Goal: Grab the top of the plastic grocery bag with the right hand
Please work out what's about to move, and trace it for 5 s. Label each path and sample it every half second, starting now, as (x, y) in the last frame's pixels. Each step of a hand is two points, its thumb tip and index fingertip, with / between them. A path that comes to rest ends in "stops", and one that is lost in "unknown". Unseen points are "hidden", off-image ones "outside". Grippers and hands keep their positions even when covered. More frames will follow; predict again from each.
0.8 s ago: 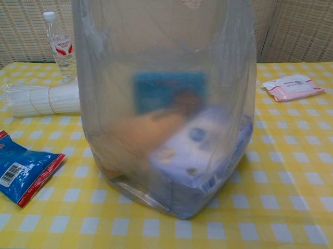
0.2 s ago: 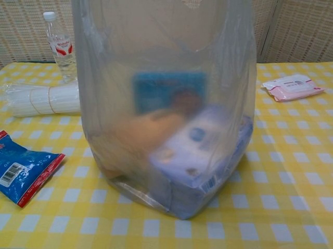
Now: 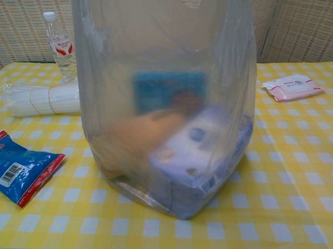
translucent plastic grocery bag with groceries: (166, 103) (166, 103) (166, 103) (166, 103) (166, 103) (166, 105) (165, 112) (163, 120) (158, 118) (155, 112) (155, 104)
black five-fingered robot right hand: outside (330, 0)/(294, 0) (293, 0)/(255, 0) (258, 0)/(219, 0) (218, 0)/(181, 0) (174, 0)/(140, 0) (133, 3)/(102, 0) (94, 5)/(69, 0) (68, 2)/(48, 0) (78, 0)/(55, 0) outside

